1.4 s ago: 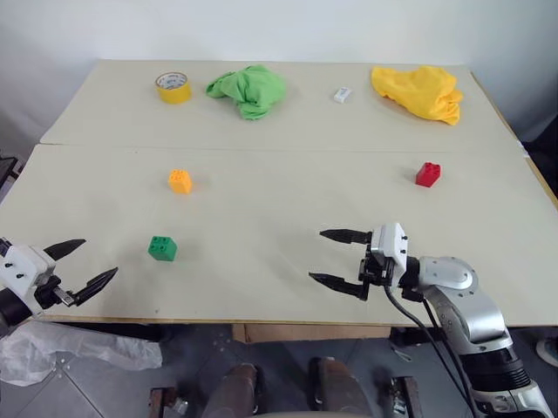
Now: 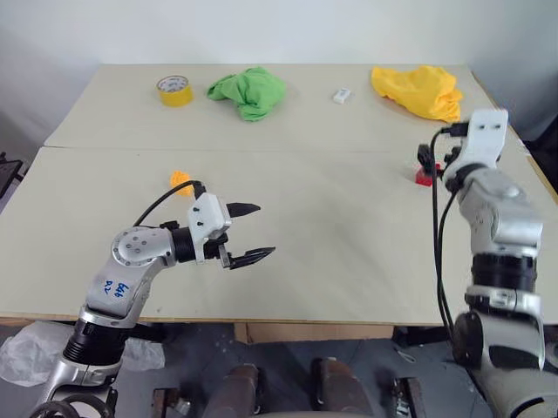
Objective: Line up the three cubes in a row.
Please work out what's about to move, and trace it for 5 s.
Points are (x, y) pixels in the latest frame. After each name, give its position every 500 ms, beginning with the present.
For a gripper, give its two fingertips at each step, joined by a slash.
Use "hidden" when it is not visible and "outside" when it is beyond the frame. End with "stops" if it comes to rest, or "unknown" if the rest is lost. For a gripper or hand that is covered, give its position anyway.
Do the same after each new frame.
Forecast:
red toy cube: (427, 174) (405, 172) (372, 168) (334, 210) (321, 233) (316, 233) (323, 234) (323, 235) (323, 235) (328, 236) (328, 236)
green toy cube: hidden hidden hidden hidden hidden (156, 254) (163, 250) (164, 250) (169, 250) (213, 230) (264, 234)
left gripper: (262, 208)/(276, 248) (259, 210)/(275, 250) (255, 208)/(272, 248) (242, 216)/(257, 255) (243, 220)/(259, 260) (189, 210)/(214, 246) (30, 307)/(74, 309) (97, 276)/(139, 276) (156, 250)/(188, 247) (206, 221)/(221, 237) (262, 223)/(267, 243)
right gripper: (422, 157)/(457, 163) (401, 157)/(421, 168) (372, 157)/(377, 171) (336, 199)/(330, 218) (322, 222)/(317, 241) (325, 203)/(324, 240) (291, 206)/(288, 252) (295, 212)/(294, 257) (299, 219)/(300, 264) (330, 222)/(325, 266) (363, 229)/(352, 271)

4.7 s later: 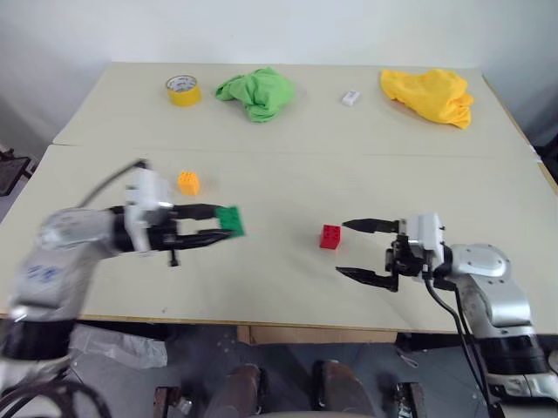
green toy cube: (230, 222) (277, 238) (281, 233) (274, 234) (276, 234) (281, 233) (278, 233) stops
orange toy cube: (188, 183) (185, 181) (190, 180) (181, 181) (184, 181) (191, 180) (187, 180) (190, 183) (201, 198) (215, 212) (230, 227)
left gripper: (226, 209)/(235, 233) (276, 226)/(280, 245) (280, 220)/(282, 242) (242, 212)/(248, 245) (125, 225)/(162, 242) (103, 231)/(146, 234) (155, 177)/(193, 176) (180, 181)/(209, 184) (195, 188)/(211, 203) (204, 194)/(214, 218) (214, 200)/(217, 233)
right gripper: (342, 224)/(335, 267) (372, 231)/(359, 272) (376, 232)/(360, 272) (356, 222)/(341, 262) (329, 203)/(317, 247) (322, 206)/(312, 250) (320, 213)/(309, 257) (321, 218)/(310, 261) (329, 222)/(315, 266) (342, 222)/(327, 265) (354, 222)/(339, 265)

